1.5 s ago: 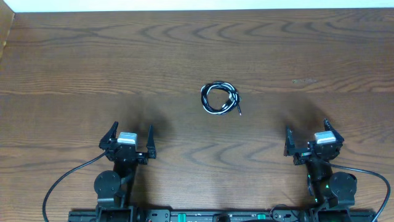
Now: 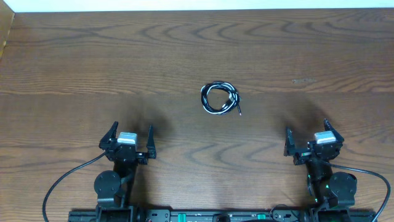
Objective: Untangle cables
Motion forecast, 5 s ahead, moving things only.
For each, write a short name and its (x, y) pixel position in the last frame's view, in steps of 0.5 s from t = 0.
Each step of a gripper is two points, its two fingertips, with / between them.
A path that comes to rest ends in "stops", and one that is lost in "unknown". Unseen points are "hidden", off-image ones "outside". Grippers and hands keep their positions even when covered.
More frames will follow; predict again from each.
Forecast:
robot's left gripper: (119, 124)/(151, 127) (119, 124)/(151, 126) (114, 121)/(146, 121) (114, 103)/(147, 103) (140, 63)/(173, 64) (165, 67)/(191, 66) (168, 69)/(195, 69) (189, 88)/(205, 87) (195, 93)/(210, 93) (201, 96)/(210, 96) (211, 97)/(213, 98)
robot's right gripper: (287, 126)/(322, 120) (287, 126)/(322, 120) (287, 126)/(322, 120) (287, 126)/(322, 120) (287, 126)/(322, 120) (287, 126)/(322, 120) (287, 126)/(322, 120) (287, 126)/(322, 120) (286, 127)/(321, 120) (283, 127)/(316, 121) (286, 100)/(320, 91)

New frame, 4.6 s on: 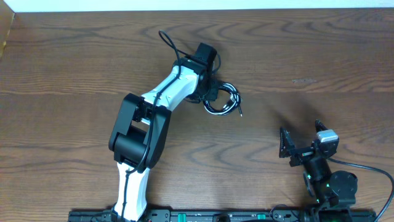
black cable: (222, 99) (227, 101) (235, 94) (243, 89) (247, 93) (245, 92) (245, 89) (246, 84) (247, 83) (247, 84) (254, 78)
white cable: (222, 99) (227, 102) (235, 95) (242, 90) (247, 94) (245, 93) (245, 92) (246, 86) (247, 85) (247, 86) (253, 82)
robot's left gripper: (204, 96)/(213, 97) (211, 99)/(212, 99) (217, 82)/(218, 82) (226, 86)/(227, 86) (230, 87)/(231, 87) (230, 86)/(231, 86) (235, 85)/(236, 85) (231, 80)/(232, 79) (231, 79)/(232, 78) (233, 79)/(234, 79) (249, 78)/(250, 77)
robot's right gripper: (282, 127)/(313, 121) (283, 91)/(316, 83) (265, 76)/(287, 70) (261, 80)/(269, 79) (265, 83)/(266, 83) (259, 89)/(260, 89) (240, 83)/(242, 83) (262, 82)/(272, 84) (263, 93)/(268, 95) (260, 88)/(260, 88) (253, 85)/(253, 85)

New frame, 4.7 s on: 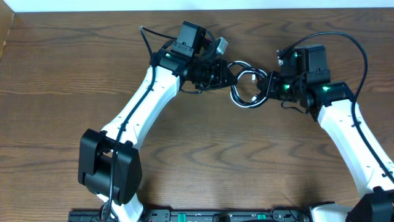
black cable: (249, 85) (257, 74) (256, 81) (253, 84) (251, 87) (255, 87) (257, 89) (259, 83) (262, 76) (264, 66) (265, 77)
white cable: (249, 86) (256, 80) (255, 86) (251, 89) (248, 91) (253, 91) (255, 93) (258, 86) (260, 78) (263, 69) (264, 83)
robot's left gripper: (235, 82)/(236, 82) (256, 66)/(256, 66) (249, 69)/(250, 69) (239, 85)/(240, 84) (234, 83)/(239, 82) (228, 63)/(241, 61) (240, 68)/(255, 64) (256, 65)/(257, 64) (250, 50)/(250, 50) (250, 56)/(250, 56) (250, 52)/(250, 52)
robot's right gripper: (258, 84)/(258, 84) (247, 80)/(260, 83) (264, 75)/(278, 78) (252, 100)/(267, 84) (256, 84)/(256, 84) (263, 87)/(263, 87) (264, 90)/(264, 90) (264, 91)/(264, 91) (271, 85)/(271, 85) (273, 73)/(274, 73) (276, 98)/(276, 98)

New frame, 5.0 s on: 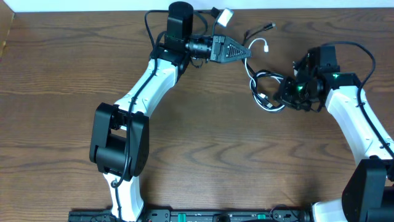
black cable: (265, 77) (259, 93) (246, 95) (234, 98) (228, 101) (229, 98) (228, 86) (239, 78) (246, 71) (249, 72) (258, 78)
white cable: (264, 83) (259, 96) (246, 97) (234, 99) (228, 100) (230, 97) (230, 85) (241, 78) (248, 73) (250, 76) (259, 83)
robot's left gripper: (250, 52)/(250, 52) (229, 70)/(230, 69) (211, 80)/(212, 79) (217, 83)/(218, 83) (221, 89)/(221, 89) (228, 92)/(229, 91) (232, 73)/(232, 73) (236, 58)/(237, 57) (248, 52)/(249, 51) (239, 60)/(246, 47) (225, 79)/(239, 66)
robot's right gripper: (276, 98)/(276, 98) (277, 108)/(277, 108) (260, 116)/(279, 116) (232, 106)/(245, 97) (233, 115)/(239, 110) (235, 123)/(241, 116) (233, 116)/(238, 111) (233, 85)/(246, 76) (236, 64)/(243, 60) (257, 58)/(257, 58) (259, 61)/(259, 61)

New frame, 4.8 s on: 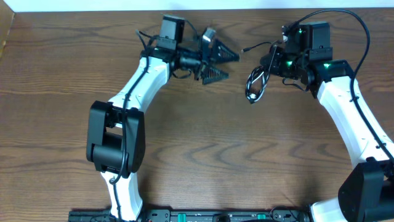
black cable: (259, 75) (257, 83) (255, 91) (250, 87) (247, 75) (242, 64) (237, 60) (220, 75) (206, 89) (206, 94) (208, 93)
white cable: (259, 80) (258, 88) (257, 95) (252, 90) (249, 80) (244, 71) (240, 67) (224, 79) (209, 91) (209, 94) (210, 90)
robot's left gripper: (229, 75)/(239, 59) (225, 79)/(239, 68) (244, 85)/(254, 78) (256, 91)/(256, 91) (241, 76)/(242, 75) (243, 58)/(244, 57) (240, 52)/(241, 51) (226, 60)/(226, 59) (207, 79)/(207, 78) (212, 82)/(212, 81) (212, 82)/(212, 81)
robot's right gripper: (262, 60)/(262, 60) (251, 68)/(251, 68) (251, 71)/(251, 71) (252, 70)/(252, 70) (273, 73)/(273, 73) (255, 55)/(255, 55) (242, 56)/(242, 56) (244, 65)/(267, 75) (219, 95)/(236, 93) (212, 99)/(224, 98) (219, 100)/(232, 98)

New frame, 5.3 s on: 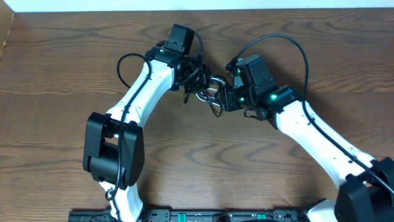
black cable: (208, 93) (209, 92) (208, 92) (215, 89) (216, 91) (203, 104) (201, 105) (198, 114) (196, 114) (200, 117) (205, 119)
white cable: (210, 90) (211, 88) (211, 89) (210, 92) (210, 92) (215, 86) (217, 82) (213, 93) (208, 93) (215, 96) (221, 99)
robot's left gripper: (212, 82)/(212, 81) (214, 82)/(214, 81) (214, 82)/(214, 81) (201, 83)/(201, 82) (186, 79)/(186, 78) (199, 66)/(200, 65) (213, 69)/(213, 68) (210, 85)/(210, 84) (195, 86)/(195, 85) (204, 93)/(204, 92) (217, 89)/(217, 88)
robot's right gripper: (216, 96)/(230, 93) (213, 95)/(226, 92) (219, 94)/(227, 92) (231, 82)/(231, 82) (295, 71)/(295, 71) (242, 82)/(256, 80) (221, 105)/(233, 92) (228, 112)/(235, 104) (232, 110)/(232, 110) (224, 97)/(244, 86) (234, 113)/(246, 98)

